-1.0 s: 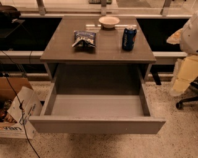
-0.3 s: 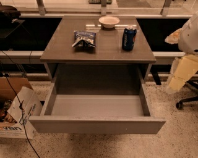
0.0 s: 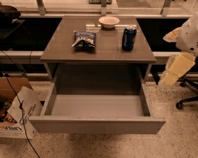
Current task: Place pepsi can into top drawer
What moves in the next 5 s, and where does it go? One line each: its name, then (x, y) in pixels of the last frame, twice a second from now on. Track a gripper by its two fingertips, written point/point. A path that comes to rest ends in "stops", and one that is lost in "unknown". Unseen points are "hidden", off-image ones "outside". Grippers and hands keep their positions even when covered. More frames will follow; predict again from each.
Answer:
robot gripper with yellow fingers: (161, 85)/(164, 38) (156, 76)/(163, 34) (153, 73)/(163, 33) (147, 69)/(162, 35) (143, 66)/(161, 37) (139, 62)/(159, 38) (136, 59)/(157, 39) (126, 51)/(148, 35) (119, 40)/(141, 28) (116, 35)/(131, 26) (115, 34)/(128, 27)

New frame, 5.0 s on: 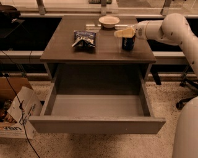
blue Pepsi can: (129, 38) (131, 38) (135, 39) (132, 42) (128, 49) (125, 50) (122, 57) (120, 72) (118, 87) (117, 88) (114, 92)
robot gripper with yellow fingers: (115, 34)/(128, 27) (121, 32)/(127, 27) (126, 32)/(131, 27) (123, 34)/(128, 28) (119, 41)/(125, 34) (116, 43)/(122, 35) (113, 52)/(118, 42) (111, 67)/(116, 58) (110, 82)/(115, 73) (109, 85)/(113, 75) (105, 89)/(110, 80)

